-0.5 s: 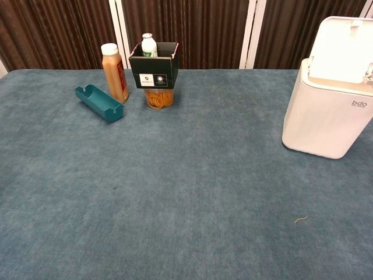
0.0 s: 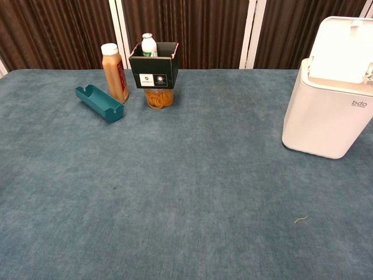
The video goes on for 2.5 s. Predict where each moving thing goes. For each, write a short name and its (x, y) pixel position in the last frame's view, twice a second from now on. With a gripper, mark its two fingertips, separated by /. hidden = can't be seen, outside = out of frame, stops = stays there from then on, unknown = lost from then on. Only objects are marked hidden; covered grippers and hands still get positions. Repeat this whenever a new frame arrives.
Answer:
white trash bin lid: (344, 50) (344, 50) (344, 50) (344, 50) (344, 55) (342, 76)
robot gripper: outside outside (368, 24)/(372, 26) (358, 8)/(370, 41) (357, 38)/(361, 40) (347, 82)/(350, 83)

